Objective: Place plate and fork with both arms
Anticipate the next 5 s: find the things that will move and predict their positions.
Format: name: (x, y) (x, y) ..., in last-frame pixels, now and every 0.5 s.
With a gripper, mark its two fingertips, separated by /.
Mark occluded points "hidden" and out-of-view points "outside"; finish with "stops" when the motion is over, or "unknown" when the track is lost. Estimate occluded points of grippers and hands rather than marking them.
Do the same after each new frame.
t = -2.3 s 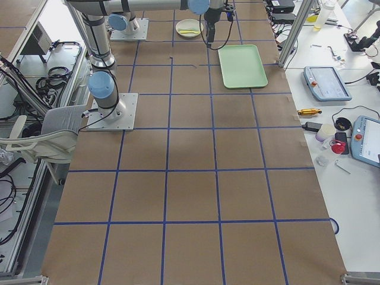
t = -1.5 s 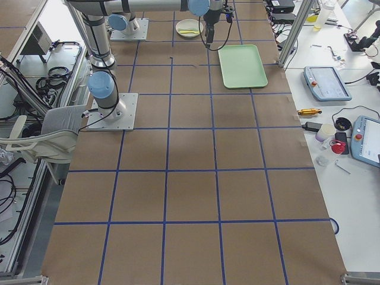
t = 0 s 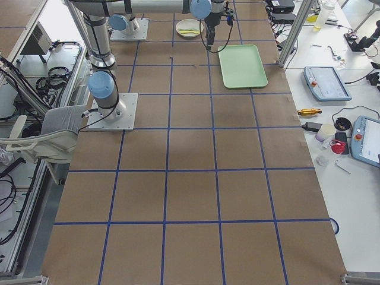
robot's left gripper: outside/(197, 4) outside/(197, 5) outside/(198, 6) outside/(199, 6) outside/(202, 8) outside/(202, 4) outside/(198, 6) (193, 6)/(194, 13) (191, 12)/(191, 17) (190, 15)/(190, 19) (191, 17)/(190, 19)

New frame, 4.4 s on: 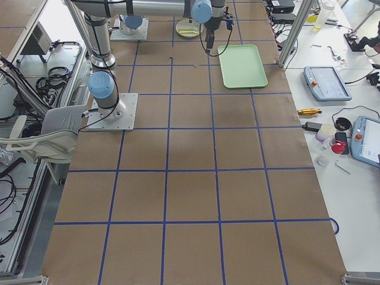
white round plate: (189, 28) (190, 28) (190, 27) (197, 23) (210, 24) (228, 36) (238, 47) (239, 57) (240, 61) stops
yellow plastic fork: (189, 32) (190, 32) (190, 32) (197, 27) (210, 29) (229, 41) (239, 52) (240, 62) (240, 67) stops
pale green spoon: (188, 29) (188, 29) (189, 29) (195, 24) (207, 26) (226, 38) (236, 48) (237, 59) (237, 63) stops
robot's left gripper: (190, 15)/(190, 19) (190, 16)/(190, 20) (192, 16)/(192, 17) (199, 10)/(199, 11) (209, 10)/(209, 10) (228, 26)/(228, 26) (238, 40)/(238, 40) (237, 49)/(237, 49) (238, 50)/(238, 51) (236, 29)/(237, 35) (219, 2)/(219, 10)
robot's right gripper: (207, 42)/(207, 52) (207, 42)/(207, 53) (208, 41)/(208, 52) (209, 41)/(209, 52) (209, 41)/(209, 52) (208, 42)/(209, 53) (208, 42)/(209, 53) (208, 42)/(209, 53) (209, 41)/(209, 52) (217, 43)/(217, 54) (229, 48)/(229, 59)

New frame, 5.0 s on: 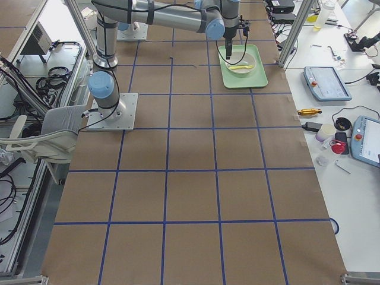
robot's left gripper: (220, 4)/(221, 12) outside/(213, 4) outside/(210, 6) outside/(208, 7) stops
robot's right gripper: (228, 48)/(228, 59) (237, 55)/(237, 61) (241, 57)/(242, 64) (239, 61)/(240, 68) (237, 63)/(238, 68) (236, 65)/(237, 69) (235, 64)/(236, 69) (237, 63)/(238, 68) (238, 65)/(239, 70) stops

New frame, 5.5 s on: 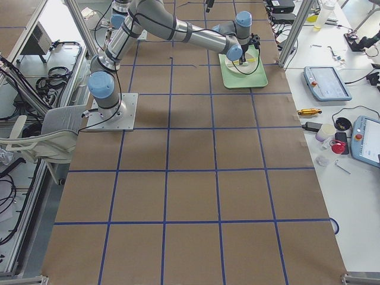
yellow plastic fork: (243, 61) (244, 67) (244, 72) stops
robot's left gripper: (208, 1)/(208, 9) (208, 1)/(208, 9) (208, 0)/(208, 8) (208, 1)/(208, 9) (208, 0)/(208, 8) (208, 0)/(208, 8) (210, 0)/(212, 9) outside/(213, 4) outside stops
robot's right gripper: (241, 63)/(241, 64) (246, 62)/(246, 64) (244, 72)/(244, 73) (242, 75)/(243, 77) (243, 70)/(245, 80) (242, 66)/(245, 79) (233, 53)/(236, 64) (217, 36)/(219, 48) (212, 34)/(214, 45) stops

